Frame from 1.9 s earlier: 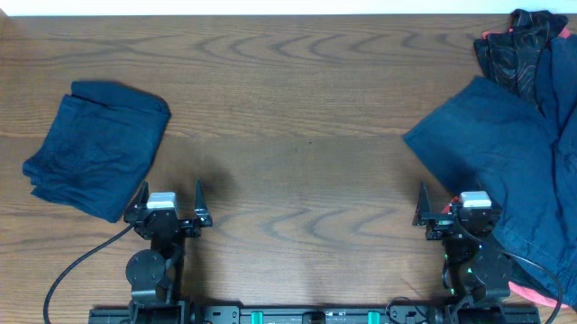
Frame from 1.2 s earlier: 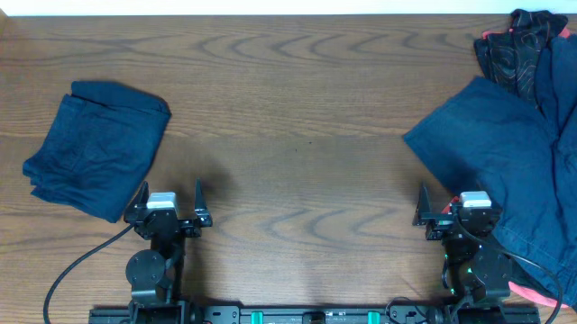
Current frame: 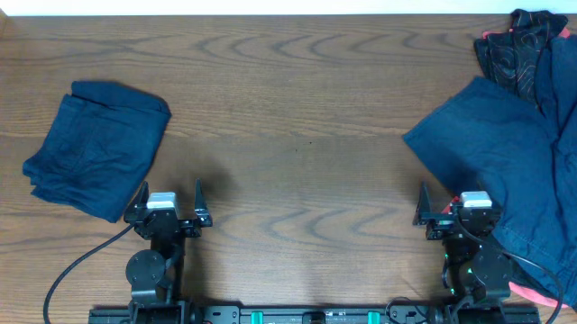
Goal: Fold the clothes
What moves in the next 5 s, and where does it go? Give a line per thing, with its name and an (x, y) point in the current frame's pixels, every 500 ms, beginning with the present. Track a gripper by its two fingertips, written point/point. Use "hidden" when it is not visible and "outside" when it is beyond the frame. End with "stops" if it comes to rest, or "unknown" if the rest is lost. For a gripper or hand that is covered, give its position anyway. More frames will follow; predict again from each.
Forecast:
navy blue shorts: (518, 162) (518, 162) (518, 162) (518, 162) (518, 162) (518, 162) (519, 161) (511, 150) (454, 121) (447, 126) (440, 130)
robot's left gripper: (149, 181)/(198, 181) (150, 181)/(198, 181) (163, 184)/(208, 184) (166, 179)/(211, 178) (170, 181)/(214, 179) (170, 182)/(214, 179) (170, 181)/(214, 178) (170, 180)/(214, 178) (170, 179)/(214, 177) (170, 172)/(214, 171) (192, 170)/(232, 171)
robot's right gripper: (423, 183)/(475, 181) (424, 183)/(476, 181) (427, 183)/(477, 186) (427, 170)/(477, 171) (413, 138)/(458, 138) (403, 143)/(444, 141) (424, 141)/(424, 141) (421, 101)/(421, 101) (330, 57)/(330, 57) (351, 92)/(394, 90) (375, 182)/(418, 180)

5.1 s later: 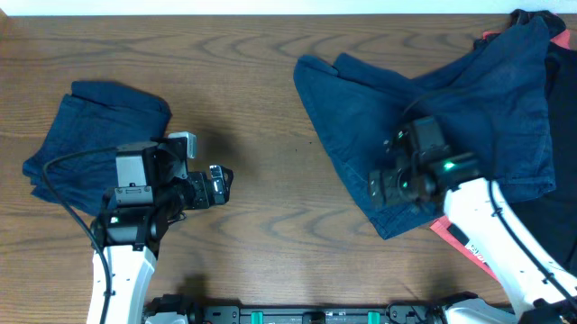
navy blue shorts: (438, 131) (438, 131) (426, 126) (387, 134) (386, 135) (386, 135) (386, 135) (363, 137) (297, 135) (288, 140) (288, 140)
robot's left gripper: (193, 171)/(232, 172) (194, 173)/(233, 170) (194, 173)/(233, 170) (194, 174)/(233, 171) (221, 181)/(257, 174) (266, 193)/(300, 184) (284, 203)/(302, 197) (287, 205)/(288, 205) (159, 116)/(195, 94) (211, 213)/(251, 198) (250, 251)/(287, 236)
robot's right gripper: (370, 193)/(412, 188) (369, 227)/(390, 221) (344, 203)/(344, 203) (291, 186)/(325, 164) (368, 153)/(413, 147) (397, 161)/(445, 161) (397, 161)/(445, 161) (397, 164)/(445, 164) (397, 168)/(445, 168) stops

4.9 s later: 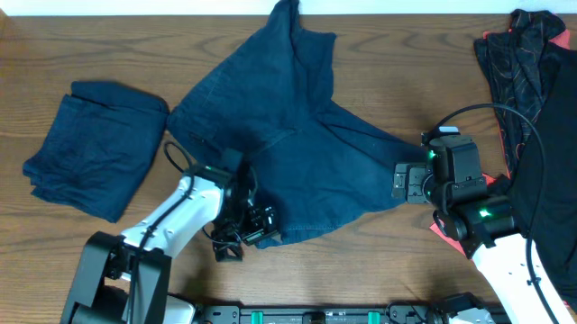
navy blue shorts: (288, 140) (288, 140) (288, 141) (284, 145) (281, 148) (282, 150) (283, 152) (283, 152) (283, 152) (285, 159) (287, 167)
robot's left gripper: (246, 253)/(283, 239) (261, 249)/(297, 231) (261, 243)/(282, 231) (262, 236)/(263, 235) (235, 220)/(236, 220) (231, 223)/(232, 223) (231, 224)/(231, 223) (230, 224)/(231, 223) (230, 224)/(231, 224) (230, 225)/(231, 224) (231, 215)/(232, 215)
robot's right gripper: (398, 169)/(446, 170) (398, 170)/(446, 170) (398, 169)/(446, 170) (403, 185)/(446, 202) (383, 189)/(418, 211) (378, 207)/(408, 236) (383, 214)/(410, 246) (403, 219)/(432, 251) (404, 214)/(427, 238) (414, 225)/(414, 225) (463, 160)/(463, 160)

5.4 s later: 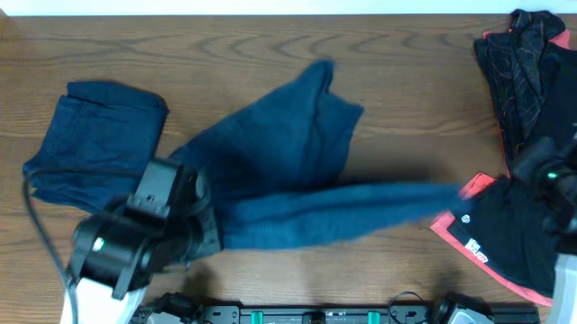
navy blue shorts: (288, 174) (277, 201) (281, 203) (281, 203) (281, 203) (303, 191) (302, 188) (302, 187) (314, 176) (320, 142) (311, 138)
robot's left gripper: (215, 231)/(216, 230) (212, 222)/(213, 222) (218, 214)/(219, 214) (218, 214)/(219, 214) (218, 213)/(219, 213) (218, 212)/(219, 212) (216, 212)/(218, 212) (220, 199)/(221, 199) (234, 175)/(235, 175) (242, 117)/(243, 117) (231, 134)/(232, 134)
robot's right gripper: (535, 154)/(535, 154) (494, 161)/(496, 162) (401, 156)/(405, 157) (329, 131)/(351, 123) (339, 152)/(352, 148) (415, 176)/(415, 176) (408, 148)/(417, 150) (363, 157)/(365, 157) (346, 145)/(347, 144) (374, 96)/(382, 96) (400, 114)/(416, 116)

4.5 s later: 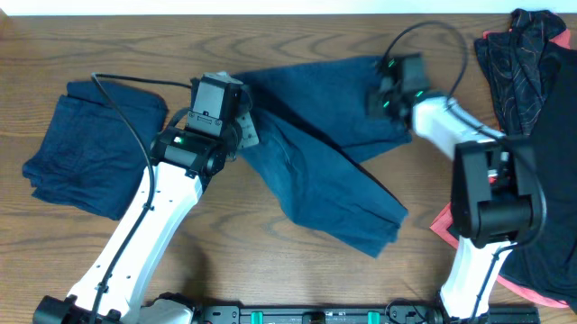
navy blue shorts: (320, 142) (311, 138) (307, 136) (307, 136) (307, 136) (307, 136) (307, 136) (307, 132) (298, 133) (300, 128) (292, 123)
robot's left gripper: (242, 117)/(243, 117) (231, 134)/(232, 134) (232, 137)/(233, 137) (232, 140)/(233, 139) (232, 141)/(233, 141) (232, 141)/(233, 141) (232, 141)/(233, 141) (230, 146)/(231, 146) (200, 168)/(202, 167) (199, 165)/(201, 165) (190, 130)/(191, 130)
robot's right gripper: (374, 96)/(382, 96) (400, 114)/(416, 116) (383, 205)/(408, 212) (377, 226)/(396, 236) (377, 220)/(389, 227) (379, 214)/(385, 218) (374, 214)/(378, 217) (379, 205)/(379, 205) (422, 132)/(422, 132) (432, 90)/(432, 90) (409, 55)/(409, 55)

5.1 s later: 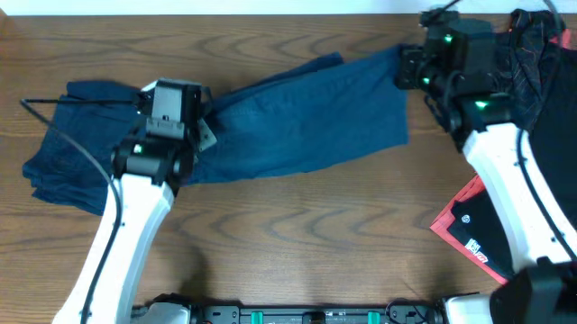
navy blue shorts: (290, 122) (277, 120) (269, 118) (278, 118) (300, 121) (323, 124) (334, 125) (339, 125) (344, 125) (336, 128) (327, 132)
robot's left gripper: (185, 126)/(186, 125) (175, 111)/(176, 109) (149, 119)/(171, 94) (163, 136)/(188, 115) (173, 156)/(197, 137) (207, 162)/(210, 160) (215, 134)/(243, 120) (223, 88)/(249, 79) (245, 91)/(265, 85) (256, 104)/(257, 104) (251, 102)/(252, 102)
robot's right gripper: (401, 48)/(401, 48) (369, 45)/(369, 45) (344, 53)/(382, 49) (361, 87)/(400, 89) (360, 109)/(382, 113) (399, 130)/(399, 130) (438, 118)/(469, 131) (441, 110)/(484, 128) (442, 109)/(487, 128) (441, 111)/(486, 128) (428, 100)/(464, 109)

